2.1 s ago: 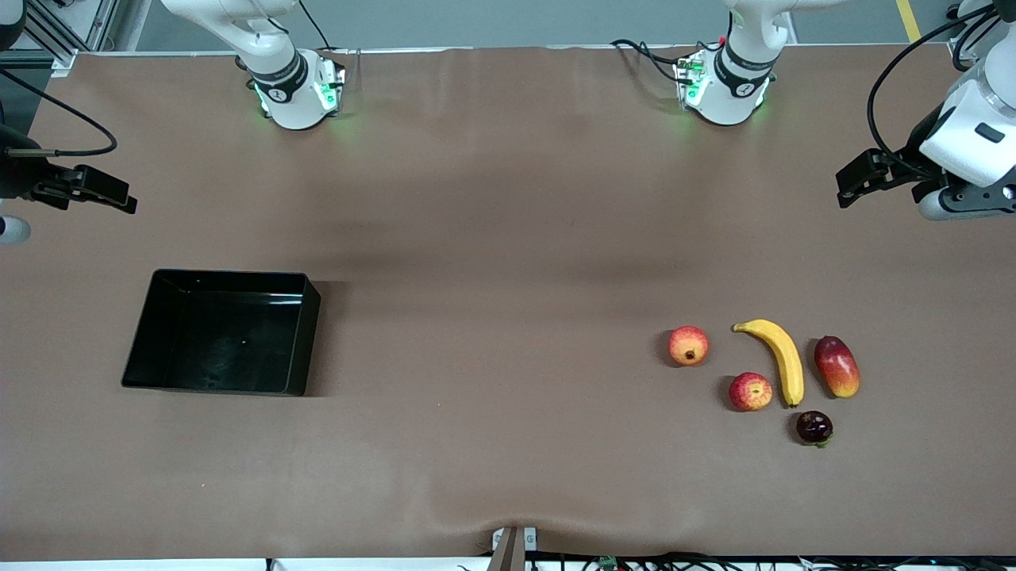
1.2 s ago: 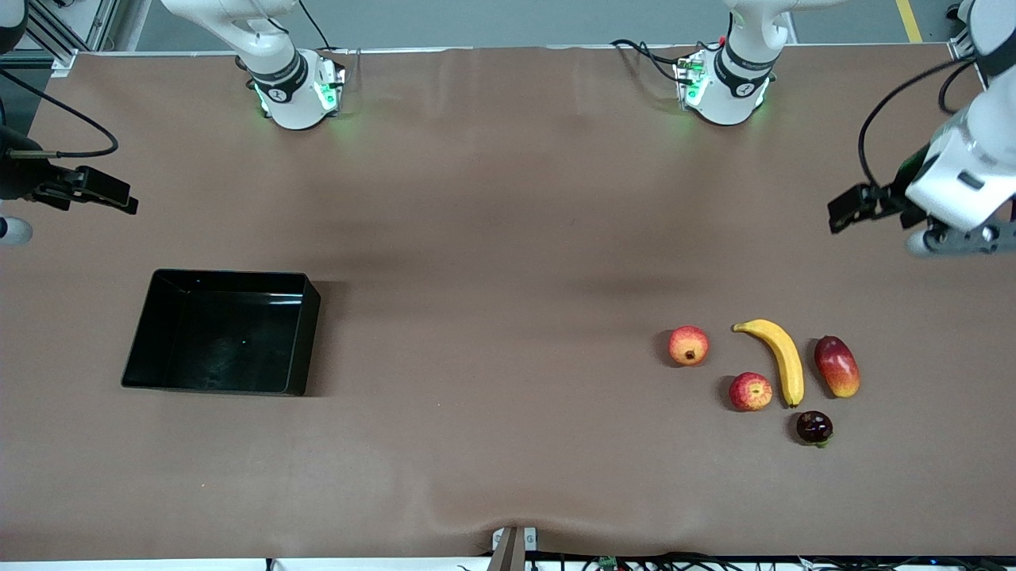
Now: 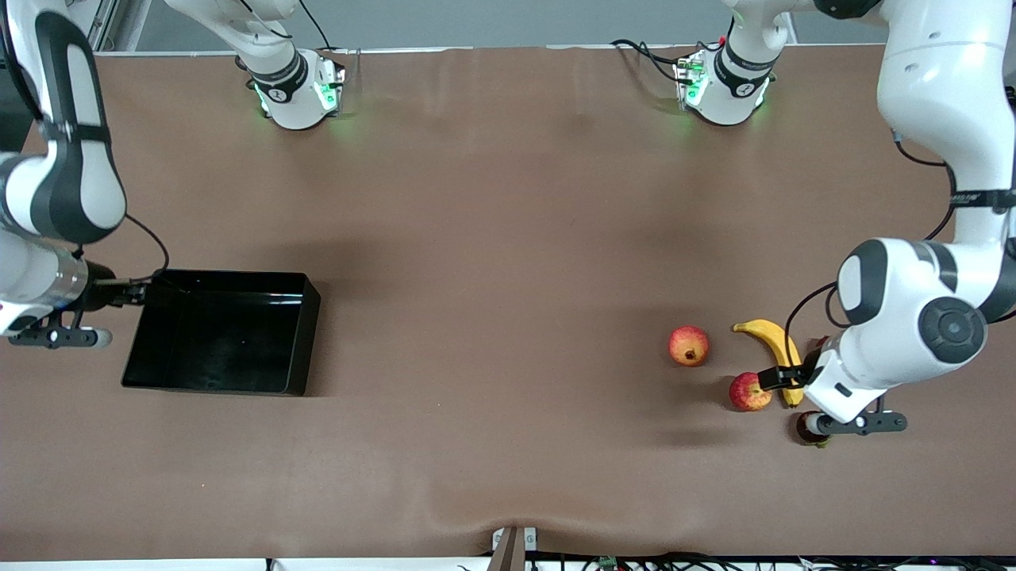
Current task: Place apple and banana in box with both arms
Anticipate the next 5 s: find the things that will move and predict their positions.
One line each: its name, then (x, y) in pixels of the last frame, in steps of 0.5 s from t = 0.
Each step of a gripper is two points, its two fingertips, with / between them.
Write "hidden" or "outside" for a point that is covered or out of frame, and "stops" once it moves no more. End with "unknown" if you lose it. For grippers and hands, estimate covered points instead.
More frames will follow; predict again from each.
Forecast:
black box: (222, 332) (222, 332) (222, 332) (224, 333) (227, 335) (228, 335) (262, 332) (353, 321) (440, 304) (526, 269) (568, 258)
red apple: (751, 392) (751, 392) (751, 392) (751, 392) (752, 393) (756, 396) (762, 391) (771, 377) (756, 364) (738, 358) (726, 353)
robot's left gripper: (765, 386)/(814, 384) (744, 397)/(790, 395) (735, 395)/(779, 394) (733, 396)/(776, 394) (740, 398)/(771, 396) (741, 404)/(773, 402) (750, 397)/(784, 396) (757, 383)/(794, 383) (745, 370)/(782, 368) (722, 366)/(758, 362) (715, 364)/(750, 358)
robot's right gripper: (122, 302)/(170, 303) (119, 320)/(164, 317) (136, 327)/(178, 324) (155, 326)/(181, 324) (171, 329)/(173, 329) (160, 341)/(161, 341) (181, 345)/(183, 345) (278, 334)/(279, 334) (363, 309)/(364, 309) (447, 268)/(448, 268) (490, 253)/(491, 253)

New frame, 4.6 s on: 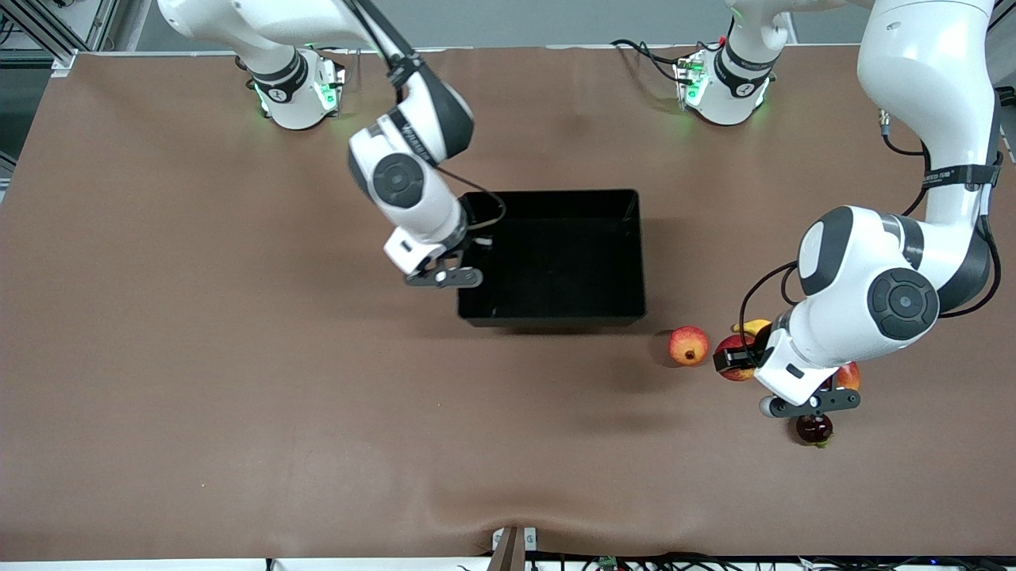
black box: (552, 257) (575, 259) stops
red apple: (735, 357) (722, 352) (687, 338) (655, 319) (629, 289) (618, 280) hidden hidden hidden hidden hidden
robot's left gripper: (722, 366)/(758, 361) (709, 361)/(745, 356) (685, 353)/(720, 346) (642, 330)/(676, 321) (619, 294)/(651, 285) (602, 280)/(633, 272) (595, 272)/(625, 264) (594, 263)/(624, 255) (593, 257)/(622, 251) (589, 258)/(625, 249) (594, 264)/(636, 252)
robot's right gripper: (468, 258)/(469, 258) (496, 253)/(498, 253) (494, 257)/(508, 257) (480, 257)/(521, 258) (431, 273)/(476, 273) (351, 317)/(397, 314) (225, 324)/(275, 316) (115, 268)/(171, 261) (69, 217)/(130, 216) (57, 216)/(118, 215) (52, 215)/(114, 215)

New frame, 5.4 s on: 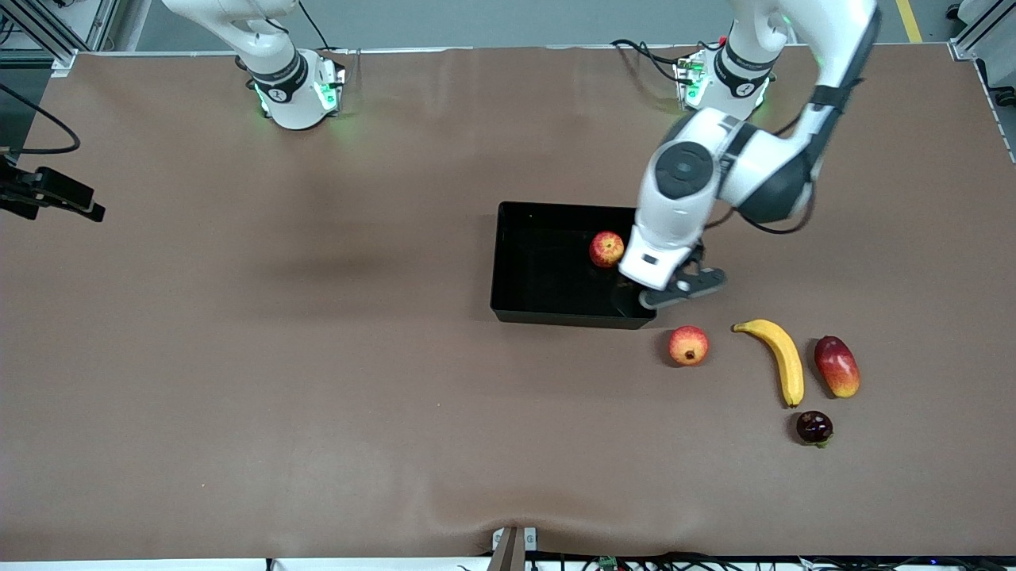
yellow banana: (781, 357) (781, 357) (781, 357) (781, 357) (780, 357) (778, 357) (745, 336) (637, 300) (595, 283) (563, 269) (557, 267)
robot's left gripper: (629, 284)/(675, 270) (731, 316)/(779, 304) (758, 339)/(799, 325) (765, 348)/(801, 336) (767, 348)/(785, 342) (771, 349)/(787, 344) (739, 328)/(758, 324) (632, 292)/(651, 288) (574, 260)/(592, 257) (558, 253)/(575, 250) (546, 260)/(562, 257)
robot's right gripper: (39, 214)/(100, 216) (30, 213)/(93, 215) (25, 206)/(89, 207) (39, 196)/(105, 195) (42, 197)/(109, 196) (30, 196)/(97, 196) (30, 197)/(97, 197) (32, 196)/(98, 199) (34, 196)/(100, 199) (41, 203)/(107, 206) (38, 208)/(103, 212)

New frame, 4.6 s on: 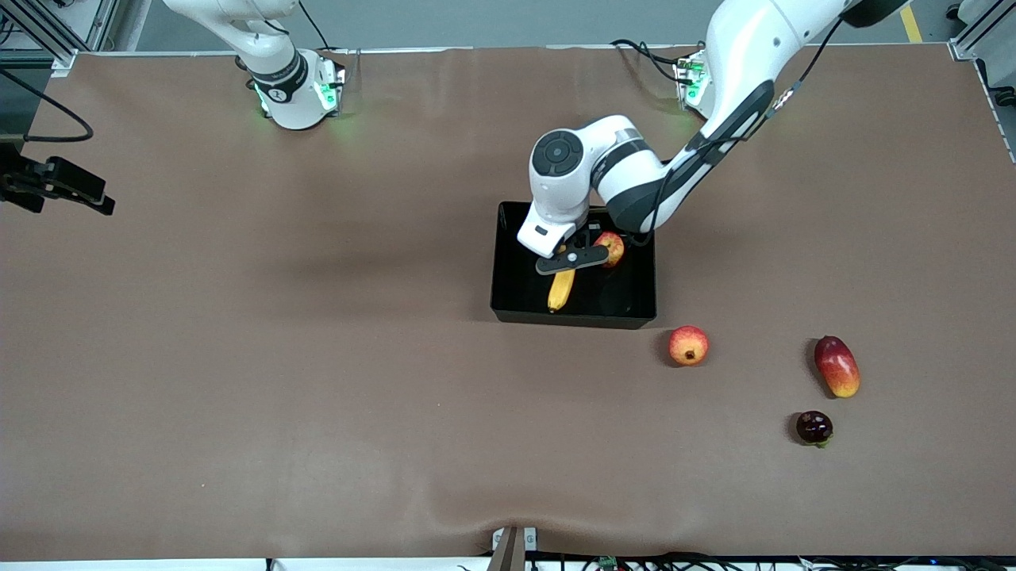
robot's left gripper: (557, 254)/(574, 251) (546, 260)/(562, 258) (548, 263)/(565, 260) (541, 288)/(583, 278) (606, 324)/(656, 313) (701, 341)/(754, 329) (766, 321)/(827, 310) (792, 289)/(858, 280) (823, 250)/(893, 244) (837, 213)/(905, 206) (836, 197)/(904, 190)
robot's right gripper: (43, 206)/(109, 208) (38, 208)/(103, 212) (41, 208)/(106, 211) (36, 208)/(101, 211) (38, 209)/(103, 213) (72, 209)/(136, 209) (66, 204)/(130, 205) (49, 196)/(113, 199) (50, 198)/(114, 201) stops

